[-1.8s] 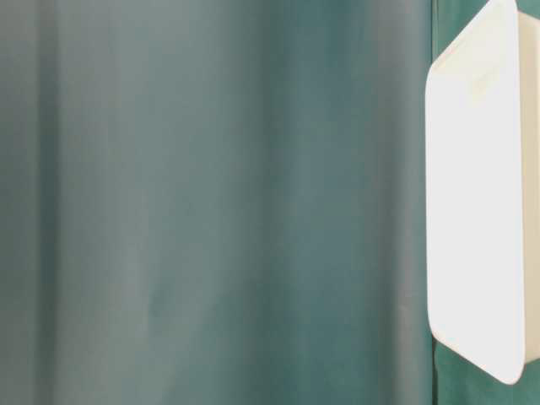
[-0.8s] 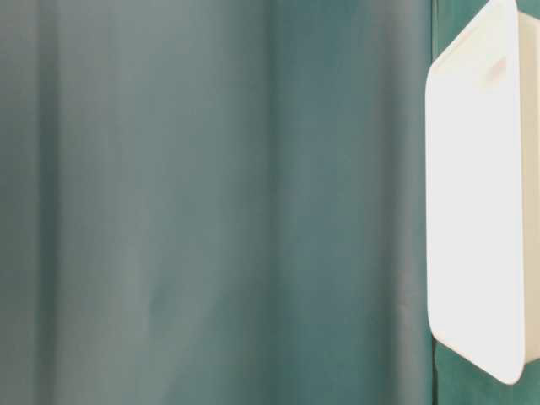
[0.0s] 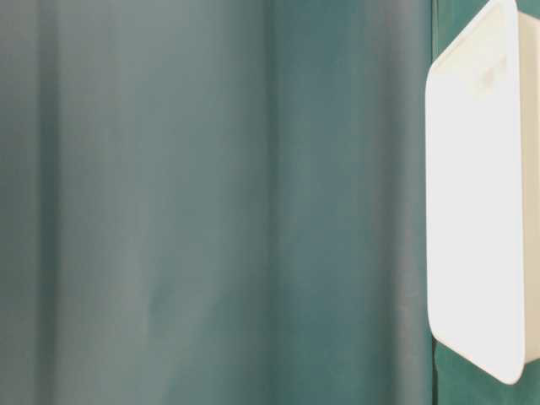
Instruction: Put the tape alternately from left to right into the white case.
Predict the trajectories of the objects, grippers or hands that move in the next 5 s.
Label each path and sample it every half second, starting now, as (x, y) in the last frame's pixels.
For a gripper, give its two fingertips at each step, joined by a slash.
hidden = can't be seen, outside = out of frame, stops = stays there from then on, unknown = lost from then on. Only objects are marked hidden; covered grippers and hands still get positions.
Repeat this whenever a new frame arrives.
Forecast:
right gripper: outside (374, 35)/(393, 3) (432, 48)/(464, 14) outside outside outside outside outside outside outside outside

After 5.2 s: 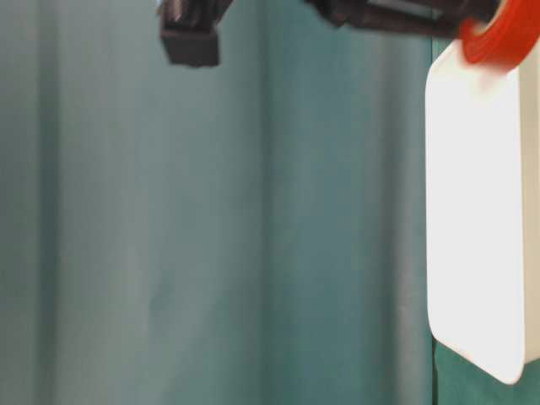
red tape roll: (504, 24) (456, 90) (458, 93) (471, 93) (494, 96) (506, 97) stops
right gripper: (479, 32)/(494, 12) (432, 101)/(447, 95) (439, 100)/(451, 99) (448, 100)/(459, 98) (458, 98)/(471, 96) (457, 95)/(475, 92) (434, 84)/(469, 77) (442, 60)/(479, 46) (468, 41)/(508, 19) (481, 34)/(523, 8) (483, 35)/(526, 8)

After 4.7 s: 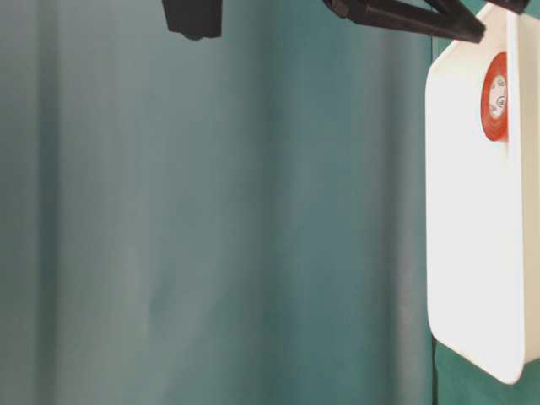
white tape roll: hidden hidden hidden hidden hidden hidden hidden (524, 325) (479, 308) (458, 296) (467, 293)
right gripper: (483, 35)/(525, 8) (484, 35)/(527, 8) (485, 35)/(529, 8) (487, 35)/(531, 8) (496, 33)/(538, 4) (499, 33)/(538, 4) (499, 34)/(538, 6) (498, 35)/(538, 7) (496, 39)/(538, 10) stops
left gripper: outside outside outside outside outside outside outside (500, 311)/(524, 319) (460, 298)/(476, 302) (440, 289)/(451, 290) (448, 286)/(458, 286)

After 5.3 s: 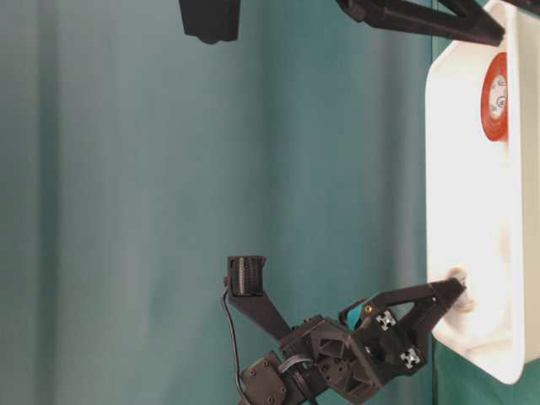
white tape roll: (472, 291) (505, 281) stops
right gripper: (502, 40)/(538, 12) (502, 40)/(538, 12) (502, 40)/(538, 12) (502, 40)/(538, 13) (501, 41)/(538, 14) (501, 42)/(538, 15) (537, 13)/(538, 0) outside outside outside outside
left gripper: (452, 284)/(462, 284) (450, 281)/(467, 281) (429, 297)/(461, 300) (440, 324)/(476, 333) (459, 355)/(496, 369) (478, 385)/(516, 403) stops

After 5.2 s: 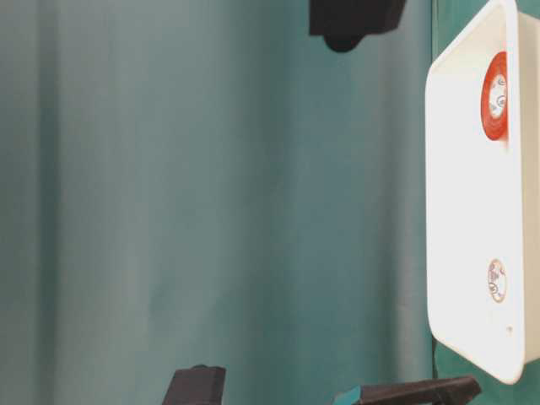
yellow tape roll: hidden hidden hidden hidden (500, 140) (448, 168) (445, 186) (451, 186) (485, 189) (508, 191) (508, 191)
right gripper: outside outside outside (529, 76)/(533, 62) (474, 148)/(491, 143) (427, 169)/(439, 168) (429, 185)/(437, 186) (435, 185)/(444, 185) (440, 188)/(447, 188) (444, 188)/(452, 189) (452, 171)/(472, 168)

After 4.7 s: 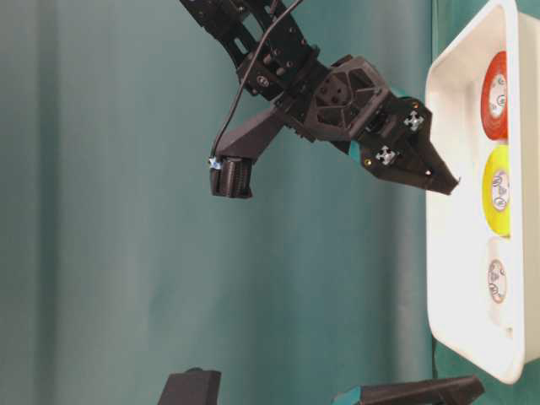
right gripper: (445, 187)/(454, 188) (456, 160)/(484, 154) (467, 132)/(515, 120) (478, 109)/(531, 90) (481, 105)/(534, 85) stops

